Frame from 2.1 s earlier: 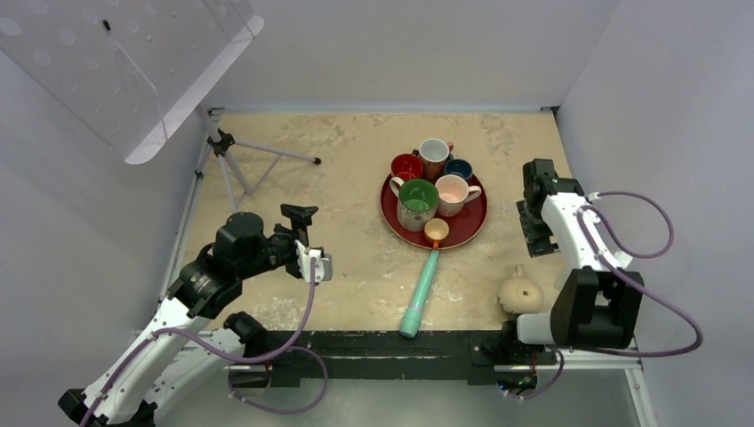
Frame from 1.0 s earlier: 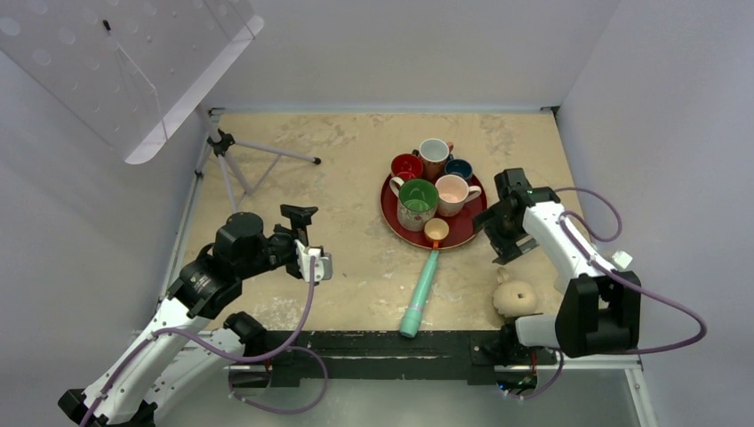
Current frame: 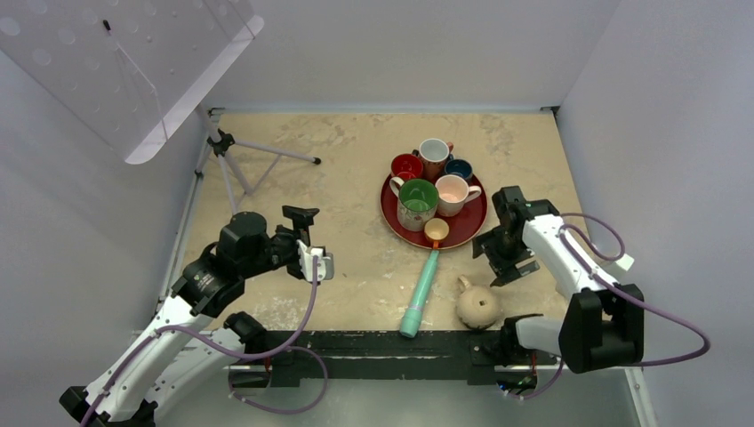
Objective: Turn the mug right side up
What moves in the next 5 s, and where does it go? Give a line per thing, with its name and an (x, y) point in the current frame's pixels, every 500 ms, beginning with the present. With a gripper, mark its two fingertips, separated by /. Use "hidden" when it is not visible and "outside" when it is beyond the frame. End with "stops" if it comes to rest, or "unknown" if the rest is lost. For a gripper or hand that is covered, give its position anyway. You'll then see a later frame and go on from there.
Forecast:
beige mug: (477, 307) (475, 308) (475, 308) (472, 308) (463, 305) (435, 262) (418, 231) (400, 219) (389, 214) (368, 222) (332, 235)
robot's left gripper: (319, 211)/(323, 250) (320, 211)/(323, 250) (321, 212)/(324, 251) (320, 211)/(324, 251) (321, 211)/(325, 251) (340, 234)/(349, 272) (371, 209)/(379, 229) (377, 203)/(384, 225) (385, 220)/(385, 223) (370, 236)/(371, 238) (330, 259)/(329, 261)
robot's right gripper: (477, 258)/(493, 284) (424, 233)/(447, 233) (444, 272)/(469, 267) (452, 287)/(469, 283) (459, 285)/(464, 284) (433, 236)/(438, 235) (420, 203)/(424, 201) (400, 190)/(404, 188) (391, 183)/(395, 180) (375, 203)/(379, 200) (356, 248)/(363, 242)

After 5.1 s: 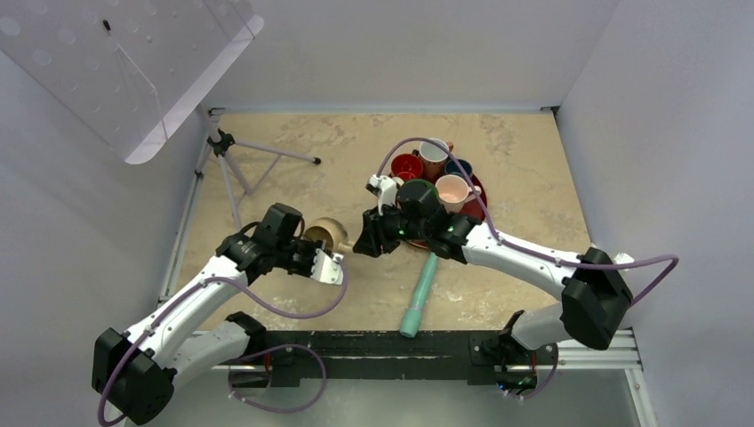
beige mug: (326, 237) (323, 254) (322, 248) (330, 248) (352, 238) (408, 225) (468, 219) (469, 214) stops
pink mug: (454, 195) (454, 195) (454, 195) (454, 195) (454, 195) (454, 195) (452, 194) (446, 191) (441, 188) stops
robot's left gripper: (326, 260)/(325, 262) (314, 270)/(313, 272) (312, 266)/(311, 267) (322, 254)/(314, 268) (326, 234)/(319, 264) (325, 213)/(329, 246) (323, 214)/(328, 246) (322, 211)/(327, 243) (323, 208)/(328, 241) (321, 207)/(329, 240) (269, 222)/(304, 230)
robot's right gripper: (354, 247)/(363, 241) (312, 221)/(342, 203) (316, 244)/(342, 229) (335, 237)/(343, 233) (356, 238)/(362, 235) (463, 222)/(468, 223) (490, 227)/(494, 228) (487, 219)/(491, 221) (482, 216)/(487, 216) (474, 206)/(496, 209) (505, 161)/(540, 177)

